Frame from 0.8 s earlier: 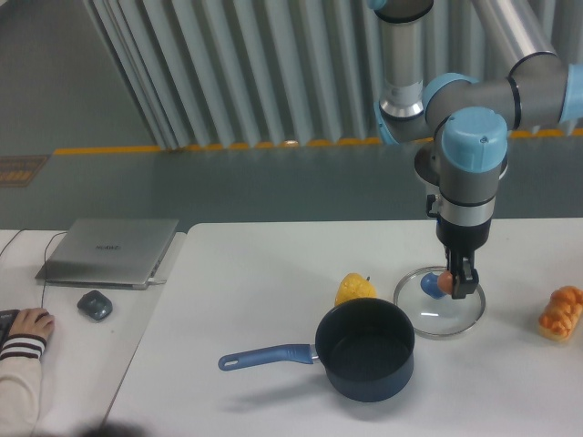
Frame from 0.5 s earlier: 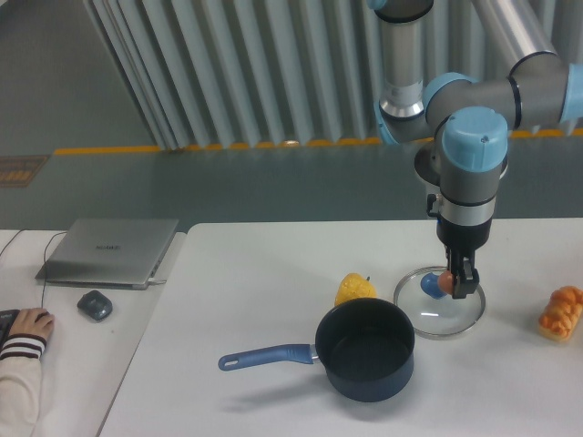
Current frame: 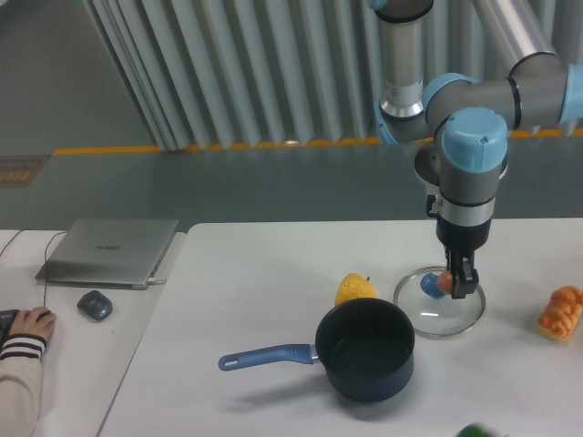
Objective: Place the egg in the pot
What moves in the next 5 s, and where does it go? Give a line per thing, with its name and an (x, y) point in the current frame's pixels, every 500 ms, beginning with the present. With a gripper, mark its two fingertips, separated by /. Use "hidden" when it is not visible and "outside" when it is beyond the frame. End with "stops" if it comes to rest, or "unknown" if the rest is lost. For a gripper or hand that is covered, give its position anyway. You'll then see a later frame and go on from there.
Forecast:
brown egg: (451, 282) (446, 282) (416, 291) (394, 303) (378, 317) (367, 327) (362, 332) (360, 336) (360, 339) stops
green pepper: (477, 434) (571, 396) stops
gripper: (260, 251)/(257, 239) (257, 251)/(254, 239) (232, 257)/(228, 245) (191, 282)/(186, 270) (170, 300)/(166, 289) (172, 303)/(168, 293) (166, 306)/(162, 296) (166, 310)/(162, 300) stops

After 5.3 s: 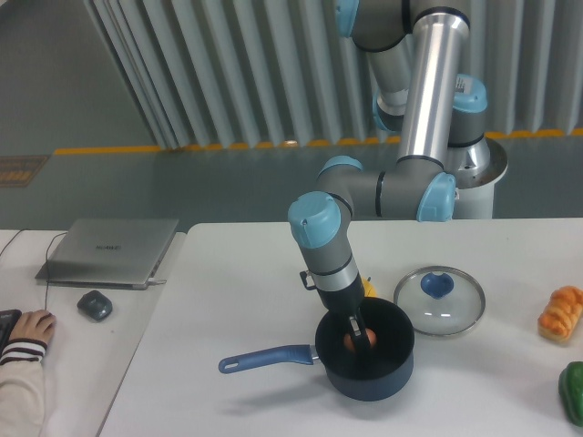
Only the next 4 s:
brown egg: (360, 341) (360, 341) (360, 341) (360, 344) (361, 347) (364, 355) (367, 362) (367, 361) (364, 356)
gripper: (166, 312)/(162, 301) (167, 312)/(162, 300) (168, 318)/(160, 295) (169, 319)/(160, 295) (169, 320)/(159, 293) (167, 320)/(157, 292) (165, 323)/(152, 278) (185, 302)/(174, 256) (207, 283)/(195, 236)

